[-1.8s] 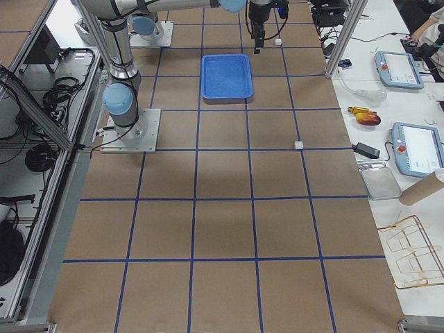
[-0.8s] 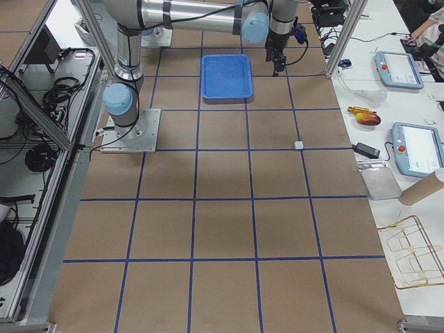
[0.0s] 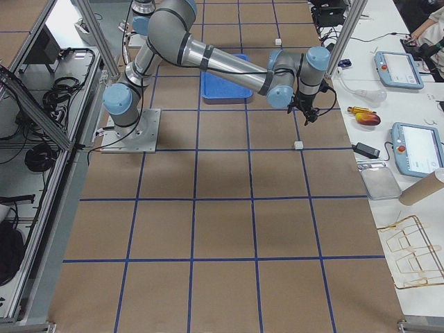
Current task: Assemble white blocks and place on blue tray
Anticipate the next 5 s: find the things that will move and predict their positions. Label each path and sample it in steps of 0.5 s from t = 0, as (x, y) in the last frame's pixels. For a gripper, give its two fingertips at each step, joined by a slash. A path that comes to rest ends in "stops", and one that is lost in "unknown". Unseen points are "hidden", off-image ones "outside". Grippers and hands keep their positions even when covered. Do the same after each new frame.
white block: (298, 145) (298, 145) (298, 145) (299, 145) (301, 144) (288, 133) (267, 115) (247, 96) (236, 91) stops
right gripper: (306, 126)/(299, 119) (310, 141)/(293, 138) (309, 145)/(292, 143) (308, 146)/(293, 144) (306, 145)/(296, 144) (293, 134)/(284, 133) (272, 115)/(263, 114) (251, 96)/(242, 96) (241, 91)/(232, 91) stops
left gripper: outside (273, 19)/(273, 14) (276, 34)/(276, 28) (278, 42)/(277, 37) (278, 44)/(277, 39) (273, 45)/(272, 40) (265, 46)/(264, 41) (256, 47)/(256, 43) (245, 53)/(245, 49) (238, 60)/(238, 56) (236, 64)/(236, 59)

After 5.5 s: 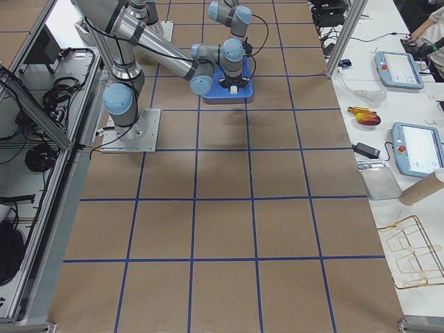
white block: (234, 89) (235, 86) (236, 83) (234, 79) (231, 76) (230, 76) (228, 77) stops
right gripper: (239, 89)/(230, 89) (240, 86)/(231, 86) (241, 83)/(232, 83) (238, 79)/(229, 79) (236, 76)/(227, 76) (235, 76)/(226, 76) (233, 77)/(224, 77) (233, 78)/(222, 77) (235, 77)/(220, 76) (243, 74)/(225, 72) (256, 68)/(236, 65)
left gripper: (234, 67)/(234, 62) (235, 62)/(235, 57) (236, 57)/(236, 52) (236, 53)/(235, 49) (235, 50)/(235, 47) (232, 55)/(231, 51) (229, 60)/(228, 56) (228, 63)/(227, 59) (230, 64)/(230, 59) (232, 64)/(232, 58) (241, 46)/(241, 40)

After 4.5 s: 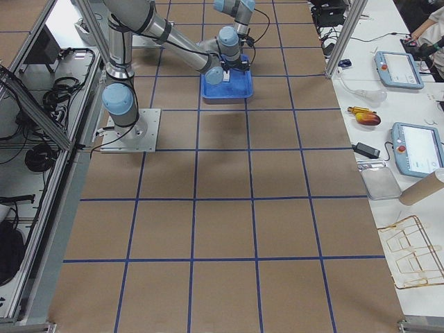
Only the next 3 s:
right gripper: (244, 74)/(226, 71) (256, 67)/(237, 65) (255, 61)/(239, 57) (252, 54)/(239, 49) (249, 48)/(240, 40) (245, 47)/(242, 40) (243, 46)/(243, 40)
left gripper: (232, 64)/(232, 58) (242, 45)/(242, 39) outside outside outside outside outside

